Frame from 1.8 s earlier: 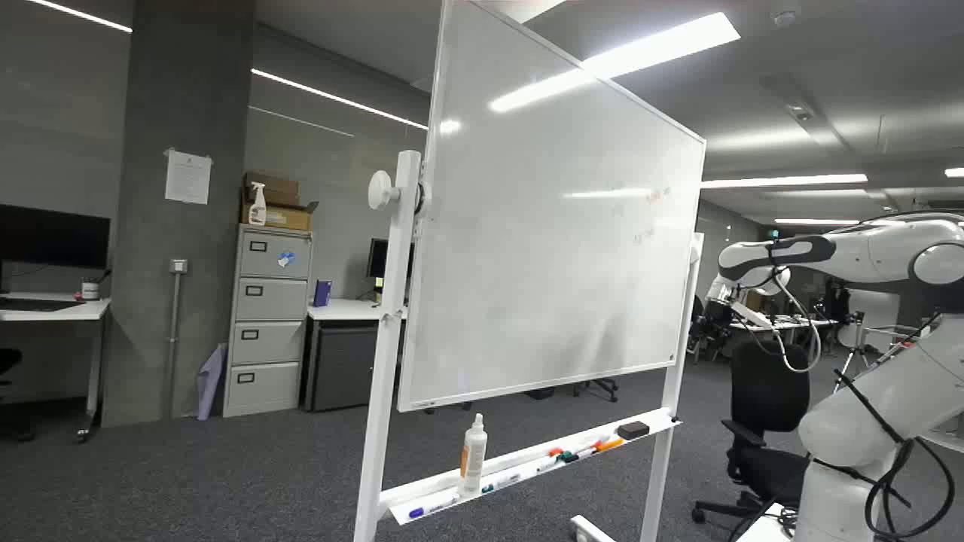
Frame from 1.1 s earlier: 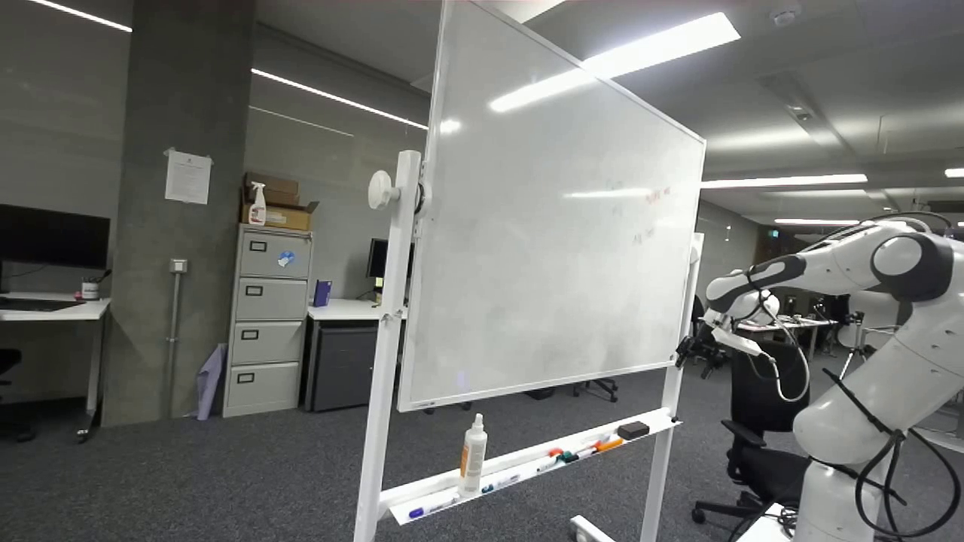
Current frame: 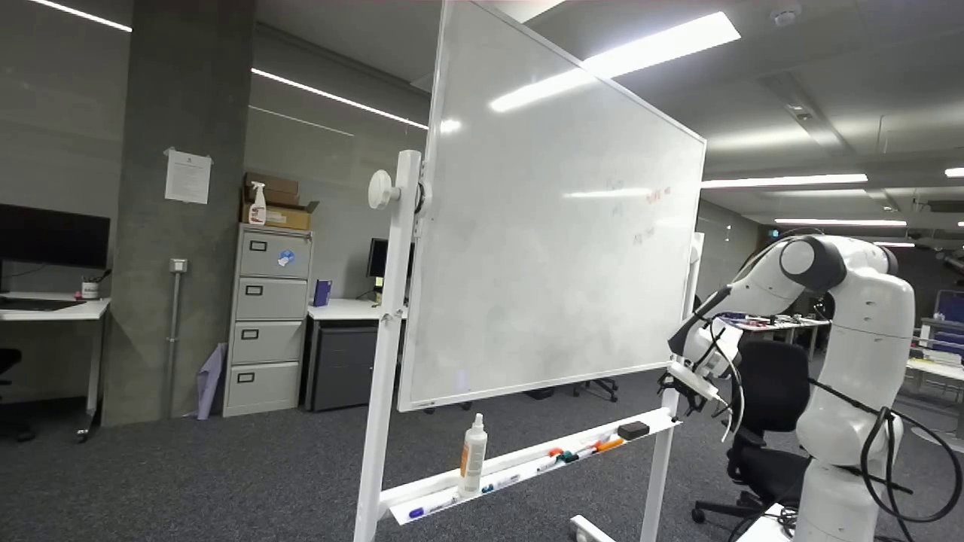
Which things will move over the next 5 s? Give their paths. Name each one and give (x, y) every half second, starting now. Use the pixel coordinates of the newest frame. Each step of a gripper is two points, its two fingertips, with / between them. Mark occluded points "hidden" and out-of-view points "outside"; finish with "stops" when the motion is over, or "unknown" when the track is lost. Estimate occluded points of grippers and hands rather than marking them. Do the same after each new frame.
black whiteboard eraser: (633, 431) (633, 431) (633, 431) (633, 431) (633, 431) (633, 431) (633, 431) (633, 431) (633, 431) (635, 425) (636, 409)
gripper: (685, 414)/(661, 396) (674, 412)/(652, 394) (668, 419)/(646, 401) (660, 427)/(639, 409) (653, 432)/(632, 414) (647, 434)/(626, 417) (644, 435)/(623, 418) (641, 439)/(626, 426) (641, 438)/(628, 428) (642, 437)/(628, 427) (643, 412)/(629, 402)

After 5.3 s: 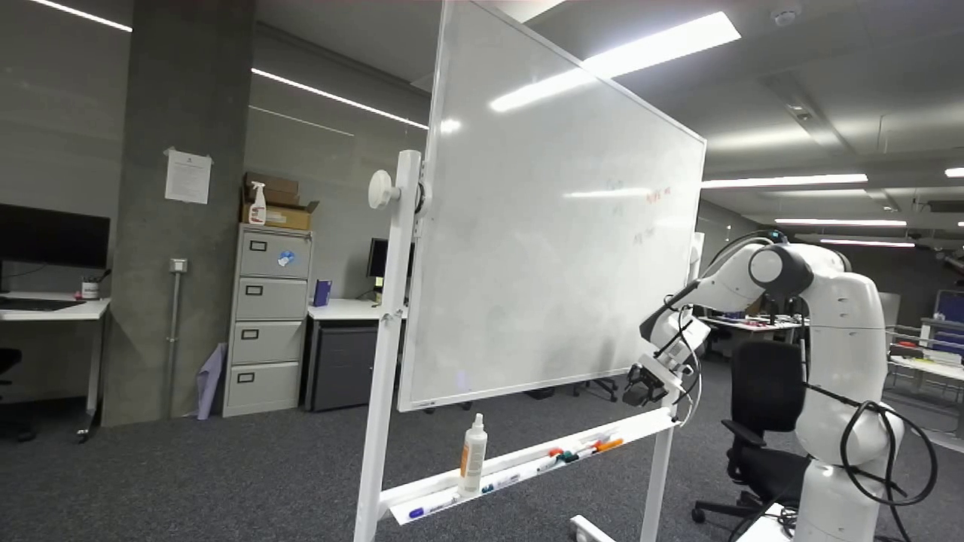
black whiteboard eraser: (637, 394) (637, 404) (638, 419) (640, 428) stops
gripper: (641, 404)/(627, 393) (643, 416)/(630, 404) (643, 428)/(629, 417) (645, 437)/(631, 426) (649, 439)/(634, 430) (649, 440)/(634, 430) (646, 439)/(632, 429) (650, 438)/(627, 422) stops

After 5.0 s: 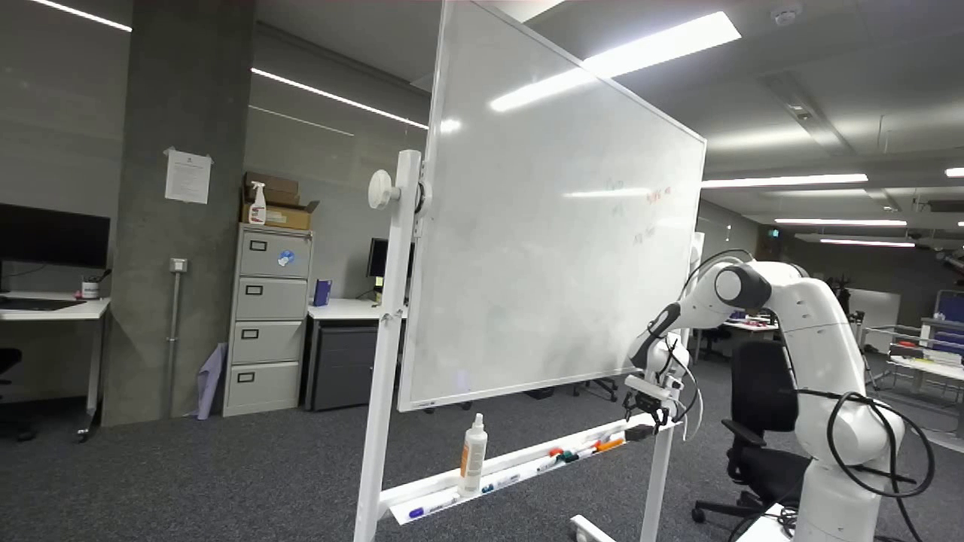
black whiteboard eraser: (639, 432) (639, 432) (639, 432) (639, 432) (639, 432) (639, 432) (652, 426) (686, 413) (720, 390) (733, 361) (739, 330)
gripper: (653, 434)/(629, 422) (651, 433)/(627, 422) (652, 434)/(627, 423) (655, 436)/(630, 426) (654, 437)/(631, 429) (648, 436)/(632, 430) (654, 431)/(637, 425) (696, 419)/(678, 416) (730, 394)/(712, 391) (751, 358)/(737, 354) (738, 322)/(729, 317)

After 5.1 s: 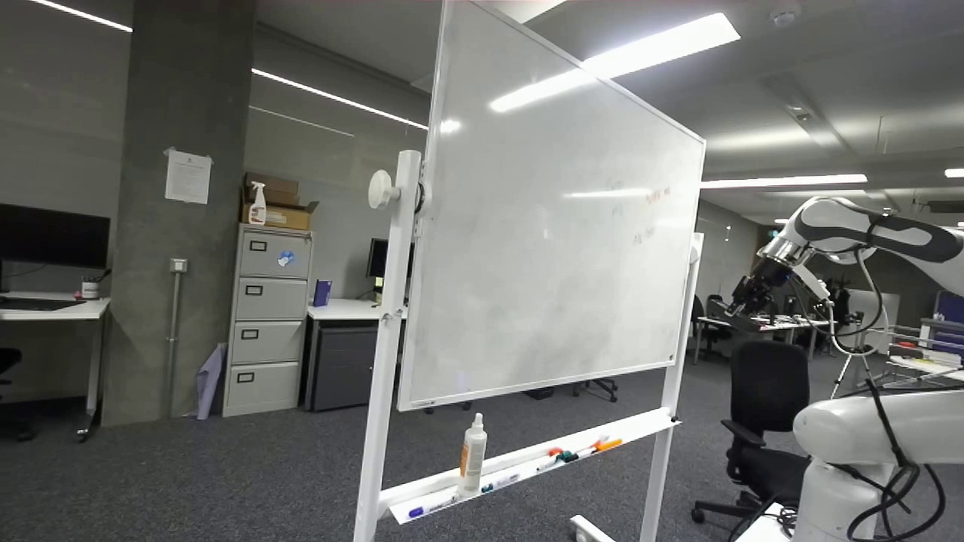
black whiteboard eraser: (741, 322) (741, 322) (741, 322) (741, 322) (741, 322) (741, 322) (741, 322) (737, 312) (726, 282) (711, 243) (707, 226)
gripper: (737, 322)/(728, 316) (737, 322)/(728, 317) (737, 322)/(728, 317) (737, 322)/(728, 317) (737, 322)/(728, 317) (737, 322)/(728, 317) (737, 322)/(728, 317) (737, 321)/(729, 315) (729, 288)/(723, 284) (712, 247)/(706, 244) (709, 228)/(702, 225)

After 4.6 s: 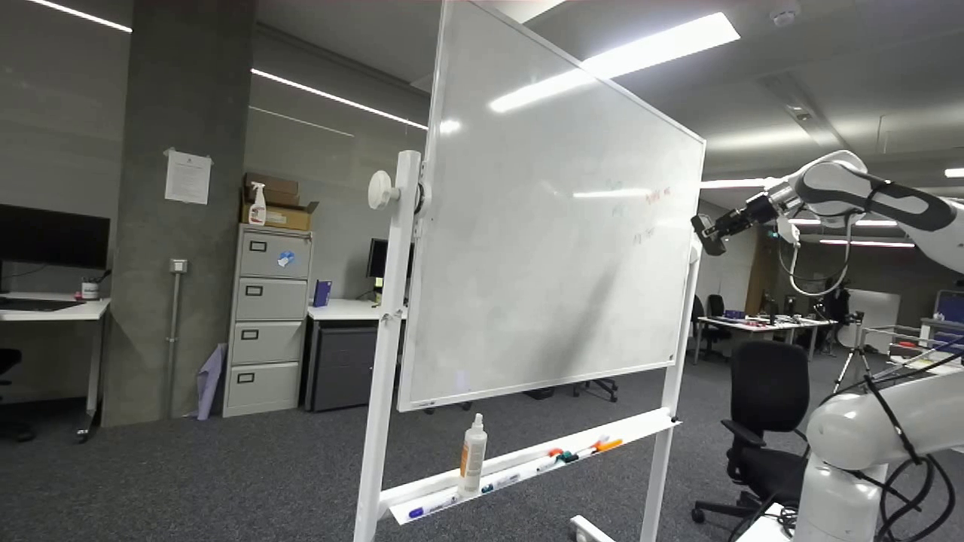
black whiteboard eraser: (708, 235) (707, 224) (708, 226) (703, 222) (698, 209) (683, 194) (672, 190) stops
gripper: (710, 238)/(704, 235) (709, 228)/(702, 225) (711, 229)/(704, 226) (712, 228)/(705, 228) (699, 211)/(694, 211) (688, 193)/(683, 193) (671, 193)/(666, 193) stops

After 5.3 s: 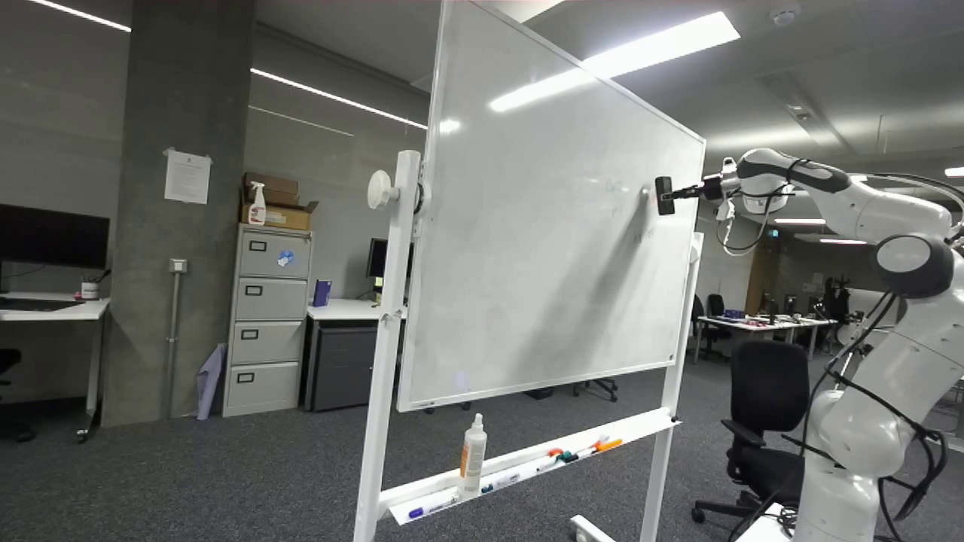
black whiteboard eraser: (664, 196) (661, 195) (658, 195) (656, 194) (666, 192) (677, 190) (673, 187) (662, 182) (645, 191) (632, 205) (622, 217)
gripper: (666, 198)/(661, 199) (655, 199)/(650, 201) (652, 198)/(648, 201) (659, 196)/(654, 198) (674, 194)/(667, 195) (682, 191)/(674, 192) (679, 189)/(671, 190) (665, 183)/(659, 185) (644, 194)/(640, 196) (636, 207)/(633, 210) (621, 217)/(621, 224)

